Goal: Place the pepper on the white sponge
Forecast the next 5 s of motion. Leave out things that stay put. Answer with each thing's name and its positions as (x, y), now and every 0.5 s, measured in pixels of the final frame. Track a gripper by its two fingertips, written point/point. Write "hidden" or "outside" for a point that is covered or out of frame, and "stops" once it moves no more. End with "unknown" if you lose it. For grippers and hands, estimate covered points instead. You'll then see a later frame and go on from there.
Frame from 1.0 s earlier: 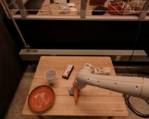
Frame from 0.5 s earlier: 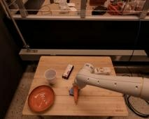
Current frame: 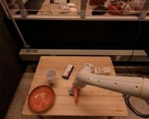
robot's right gripper: (80, 88)/(76, 86) (80, 88)/(76, 86) (80, 88)/(76, 86) (81, 88)/(74, 85) (81, 88)/(74, 85) (81, 88)/(74, 85) (80, 88)/(74, 85) (80, 87)/(73, 85) stops

